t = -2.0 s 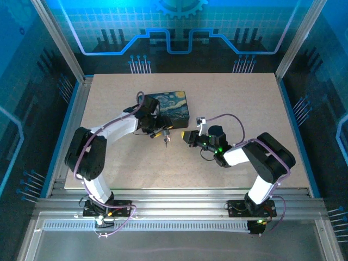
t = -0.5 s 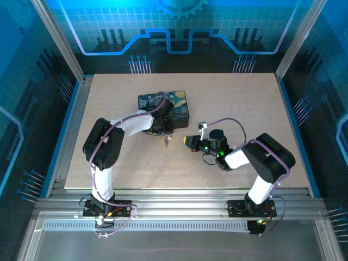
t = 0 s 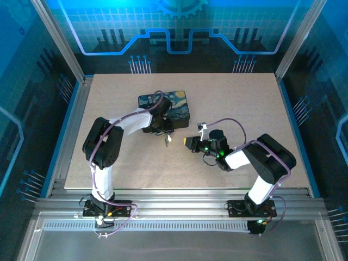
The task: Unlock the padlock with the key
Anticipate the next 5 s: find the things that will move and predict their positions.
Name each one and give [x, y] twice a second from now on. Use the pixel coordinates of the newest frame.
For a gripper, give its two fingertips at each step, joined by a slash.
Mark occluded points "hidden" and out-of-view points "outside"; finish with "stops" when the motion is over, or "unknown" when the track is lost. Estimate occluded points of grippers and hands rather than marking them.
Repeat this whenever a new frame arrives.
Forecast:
small keys on a ring: [167, 140] [168, 139] [169, 138] [170, 138] [170, 137] [170, 138] [171, 138] [171, 138] [170, 137] [170, 135] [173, 132]
robot's left gripper: [165, 133]/[170, 132] [166, 133]/[171, 131] [165, 132]/[170, 130] [166, 130]/[171, 127] [167, 129]/[171, 127] [166, 130]/[170, 127] [166, 130]/[170, 128] [166, 130]/[170, 128] [165, 130]/[169, 128] [166, 130]/[170, 127] [170, 128]/[173, 125]
robot's right gripper: [184, 139]/[186, 139] [181, 142]/[184, 142] [172, 141]/[176, 140] [170, 139]/[173, 138] [171, 137]/[173, 137] [171, 137]/[171, 137] [171, 137]/[172, 137] [171, 137]/[171, 137] [170, 136]/[170, 136] [169, 135]/[170, 135] [174, 131]/[174, 131]

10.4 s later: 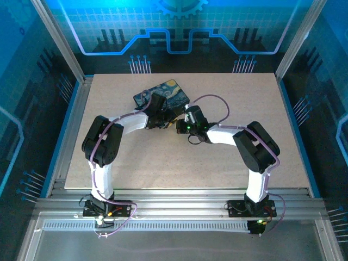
robot's right gripper: [177, 124]/[177, 124] [177, 123]/[177, 123] [178, 122]/[182, 124] [177, 124]/[181, 125] [177, 125]/[178, 126] [178, 125]/[178, 125] [176, 122]/[176, 123] [178, 120]/[178, 121] [178, 121]/[178, 121] [180, 117]/[180, 118] [179, 121]/[180, 123]

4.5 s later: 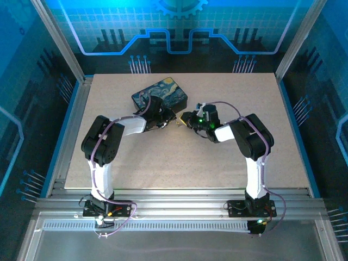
Starry Night tin box: [160, 101] [160, 100] [159, 100] [159, 99] [158, 98] [156, 95] [157, 96] [157, 96] [156, 95] [154, 93] [159, 99]
small dark padlock: [172, 117] [172, 117] [172, 116] [171, 116] [170, 114] [168, 111] [169, 112] [168, 112] [168, 111] [167, 109] [169, 116]
small keys on a ring: [178, 122] [178, 123] [177, 123] [176, 123] [175, 120] [173, 117] [173, 119] [173, 118] [173, 116] [173, 114] [174, 121]
robot's left gripper: [172, 119]/[174, 118] [173, 118]/[174, 117] [173, 118]/[174, 117] [172, 117]/[173, 116] [170, 115]/[171, 114] [170, 115]/[171, 114] [170, 115]/[171, 114] [170, 115]/[171, 114] [170, 116]/[171, 115] [170, 113]/[171, 112] [171, 119]/[172, 117]
robot's right gripper: [180, 117]/[180, 118] [179, 121]/[180, 123] [176, 120]/[177, 121] [176, 120]/[177, 120] [174, 116]/[174, 117] [173, 115]/[173, 116] [176, 120]/[176, 123] [172, 115]/[172, 118] [172, 117]/[173, 117] [173, 111]/[173, 111] [186, 121]/[188, 124]

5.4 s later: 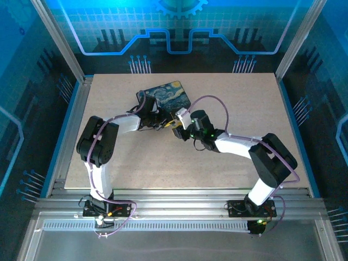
small dark padlock: [170, 121] [170, 122] [169, 123] [169, 122] [170, 122] [171, 122] [172, 123] [171, 121] [170, 118] [175, 117] [182, 116]
robot's left gripper: [172, 123]/[173, 122] [172, 125]/[173, 124] [172, 125]/[173, 124] [171, 124]/[172, 123] [173, 124]/[174, 123] [172, 124]/[173, 122] [172, 127]/[175, 122] [160, 137]/[166, 129] [138, 119]/[145, 112] [130, 107]/[139, 101] [141, 93]/[151, 92]
robot's right gripper: [174, 128]/[178, 124] [178, 132]/[182, 125] [173, 130]/[176, 125] [173, 126]/[173, 126] [174, 126]/[175, 126] [177, 124]/[177, 124] [180, 126]/[180, 126] [179, 121]/[185, 121] [171, 125]/[179, 124] [172, 129]/[173, 129] [180, 127]/[180, 127]

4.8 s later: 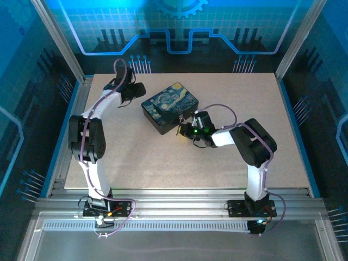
Starry Night tin box: [170, 108] [170, 106] [174, 104] [175, 103] [175, 102] [175, 102] [174, 103] [169, 105] [169, 105] [165, 107] [163, 106]
small dark padlock: [182, 117] [183, 115] [192, 107] [195, 104] [195, 103] [194, 103] [194, 105] [188, 111] [188, 111] [185, 111] [183, 111]
small keys on a ring: [179, 128] [179, 126] [189, 115] [194, 110] [195, 109] [195, 107] [195, 109] [188, 129] [197, 118] [191, 119] [191, 119]
robot's left gripper: [132, 94]/[142, 91] [157, 99]/[166, 101] [161, 103]/[169, 105] [163, 105]/[170, 107] [164, 106]/[170, 108] [163, 106]/[170, 108] [162, 107]/[168, 108] [155, 107]/[162, 108] [155, 107]/[162, 108] [153, 109]/[162, 110] [152, 111]/[161, 112]
robot's right gripper: [180, 130]/[181, 130] [181, 125]/[181, 125] [190, 114]/[190, 114] [195, 110]/[196, 111] [196, 106]/[197, 107] [196, 106]/[196, 107] [195, 108]/[195, 108] [191, 126]/[191, 126] [197, 114]/[198, 115] [195, 113]/[201, 114] [185, 109]/[192, 107]

